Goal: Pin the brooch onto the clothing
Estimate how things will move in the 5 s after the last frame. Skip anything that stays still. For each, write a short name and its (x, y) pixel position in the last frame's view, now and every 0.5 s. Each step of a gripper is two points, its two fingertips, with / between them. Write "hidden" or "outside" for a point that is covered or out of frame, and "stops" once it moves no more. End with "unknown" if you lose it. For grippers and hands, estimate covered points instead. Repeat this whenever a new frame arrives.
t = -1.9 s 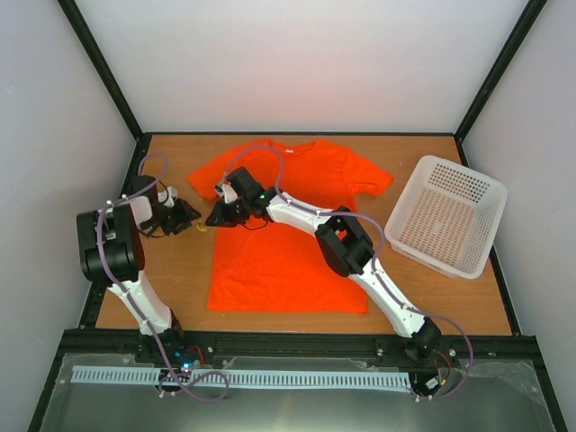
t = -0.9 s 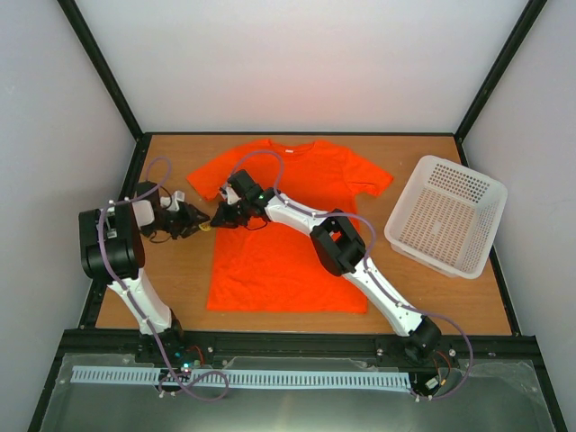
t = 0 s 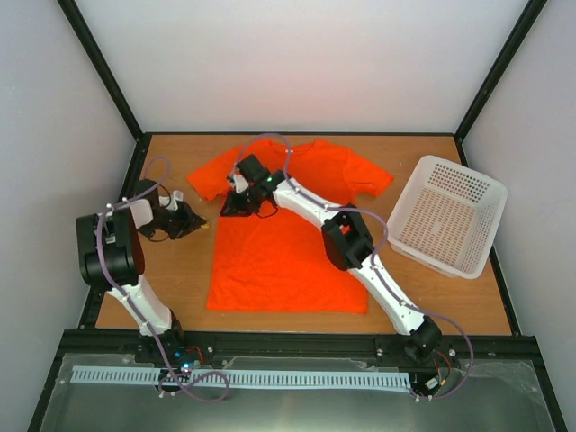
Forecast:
small round brooch: (204, 223) (245, 217) (261, 230) (267, 235) (268, 234) (268, 234) (267, 233) (280, 217) (291, 176) (293, 162) (291, 156)
robot's left gripper: (203, 223)/(204, 222) (236, 206)/(238, 203) (248, 225)/(256, 216) (256, 232)/(263, 226) (260, 233)/(265, 228) (260, 234)/(265, 229) (260, 236)/(265, 230) (251, 219)/(263, 211) (275, 171)/(278, 169) (288, 163)/(288, 163) (287, 157)/(287, 157)
robot's right gripper: (221, 214)/(226, 214) (276, 218)/(286, 196) (302, 211)/(319, 195) (281, 219)/(287, 222) (273, 234)/(277, 236) (271, 232)/(274, 234) (271, 230)/(271, 230) (283, 219)/(283, 219) (301, 166)/(301, 166) (302, 161)/(302, 161) (299, 158)/(300, 158)

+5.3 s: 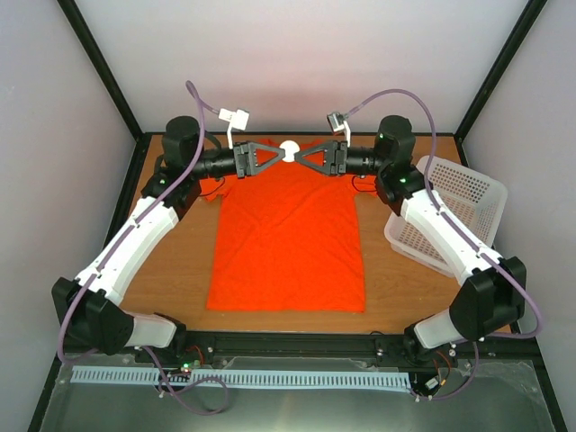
small round brooch: (289, 151) (286, 148) (283, 147) (280, 151) (273, 154) (251, 165) (245, 170) (249, 163) (268, 159) (280, 157) (285, 158)
robot's left gripper: (285, 154)/(285, 154) (283, 150)/(283, 150) (280, 150)/(280, 150) (277, 154)/(278, 154) (267, 155)/(268, 156) (258, 172)/(259, 172) (243, 173)/(243, 172) (246, 170)/(247, 170) (261, 163)/(262, 163) (279, 157)/(280, 157) (282, 160)/(283, 160)
robot's right gripper: (296, 156)/(296, 158) (290, 149)/(291, 152) (285, 147)/(285, 151) (280, 151)/(282, 154) (305, 164)/(309, 166) (296, 195)/(309, 192) (281, 180)/(294, 170) (278, 170)/(292, 161) (308, 178)/(323, 172) (314, 184)/(324, 180) (308, 171)/(309, 171)

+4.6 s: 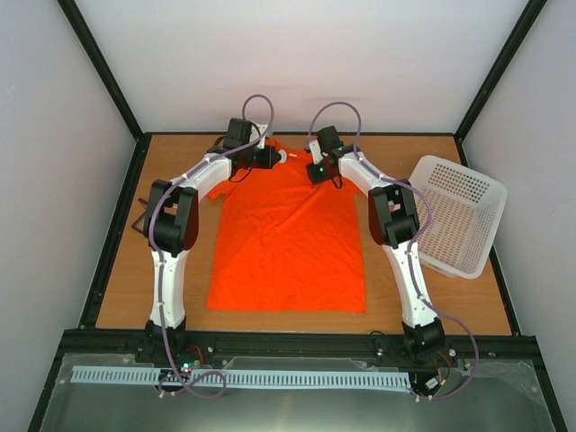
small round brooch: (281, 157) (286, 159) (293, 163) (310, 181) (305, 176) (299, 170) (297, 171) (299, 171) (309, 173) (318, 177) (320, 178)
robot's left gripper: (279, 158)/(280, 158) (284, 159)/(285, 159) (292, 165)/(292, 165) (307, 182)/(307, 182) (301, 177)/(302, 177) (292, 172)/(292, 173) (292, 172)/(292, 173) (295, 172)/(296, 173) (306, 174)/(306, 174) (310, 179)/(311, 180) (313, 179)/(313, 180)
robot's right gripper: (312, 177)/(315, 176) (309, 170)/(314, 169) (316, 186)/(328, 183) (323, 177)/(336, 171) (328, 189)/(333, 173) (329, 193)/(333, 179) (326, 190)/(330, 181) (324, 184)/(324, 184) (323, 182)/(323, 182) stops

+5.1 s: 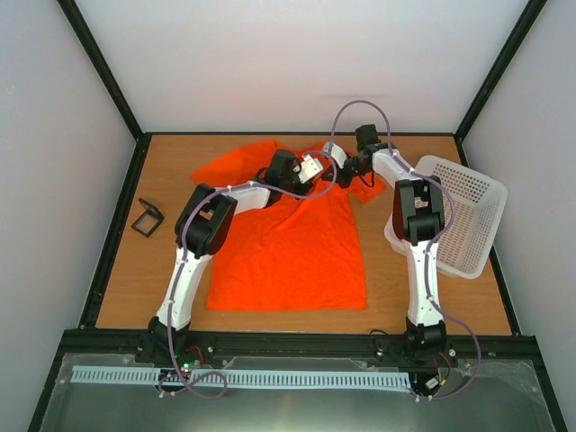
robot's right gripper: (322, 178)/(322, 178) (322, 178)/(322, 178) (322, 179)/(322, 178) (323, 178)/(323, 178) (322, 180)/(322, 180) (329, 177)/(334, 172) (327, 186)/(335, 177) (322, 189)/(324, 185) (319, 187)/(320, 186) (320, 188)/(324, 183) (327, 189)/(334, 180)

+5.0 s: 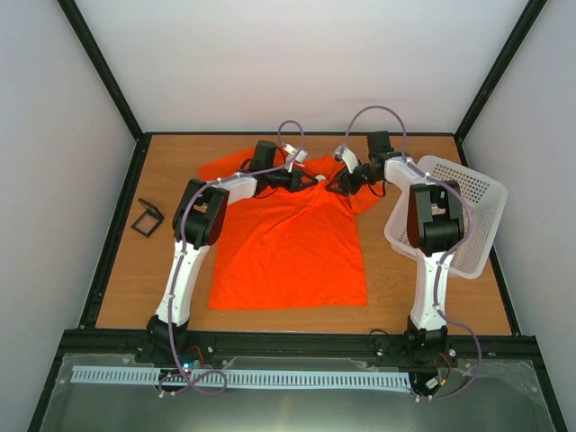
robot's right gripper: (326, 188)/(334, 180) (324, 183)/(330, 177) (326, 185)/(329, 182) (325, 184)/(326, 183) (326, 184)/(326, 184) (328, 191)/(329, 191) (331, 208)/(333, 205) (325, 198)/(332, 190) (321, 194)/(326, 186) (323, 194)/(324, 193) (322, 192)/(322, 192)

